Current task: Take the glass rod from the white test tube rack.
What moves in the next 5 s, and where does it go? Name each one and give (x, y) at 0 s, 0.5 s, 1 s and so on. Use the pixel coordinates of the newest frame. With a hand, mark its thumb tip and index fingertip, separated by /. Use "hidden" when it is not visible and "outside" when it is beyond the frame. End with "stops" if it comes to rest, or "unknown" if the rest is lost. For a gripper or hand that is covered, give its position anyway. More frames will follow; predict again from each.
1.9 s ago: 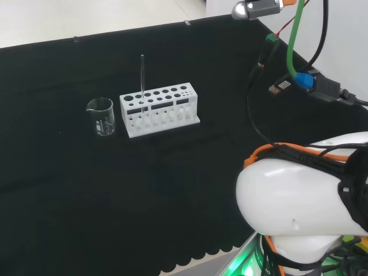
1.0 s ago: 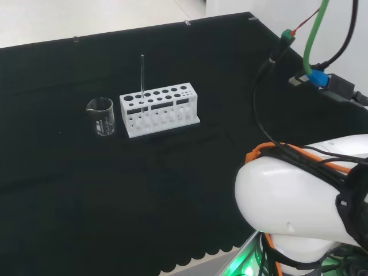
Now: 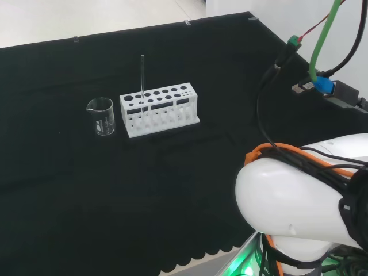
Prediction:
robot hand: outside outside outside outside outside (154, 13)/(162, 0) (147, 28)/(156, 2) (142, 42)/(150, 11) (138, 53)/(145, 24) (132, 61)/(139, 34) (129, 70)/(135, 46)

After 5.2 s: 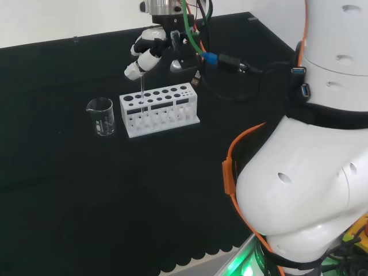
clear glass rod: (143, 90) (143, 90) (143, 90) (143, 90) (143, 90) (143, 90) (143, 90) (143, 90) (143, 90) (140, 83) (141, 77)
robot hand: (128, 74)/(135, 52) (134, 72)/(138, 52) (139, 70)/(141, 53) (140, 72)/(141, 55) (142, 74)/(140, 58) (141, 74)/(141, 62) (140, 72)/(139, 60) (139, 71)/(138, 62) (141, 70)/(139, 62) (137, 62)/(135, 53) (138, 57)/(135, 48)

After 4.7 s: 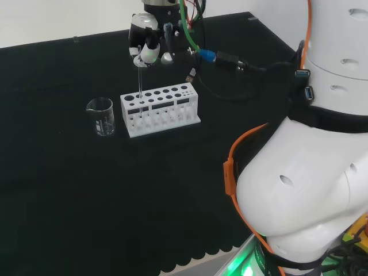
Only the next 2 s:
clear glass rod: (140, 82) (141, 74) (142, 67) (139, 60) (136, 54)
robot hand: (137, 61)/(135, 52) (139, 54)/(135, 45) (140, 46)/(136, 36) (136, 38)/(133, 28) (133, 32)/(130, 21)

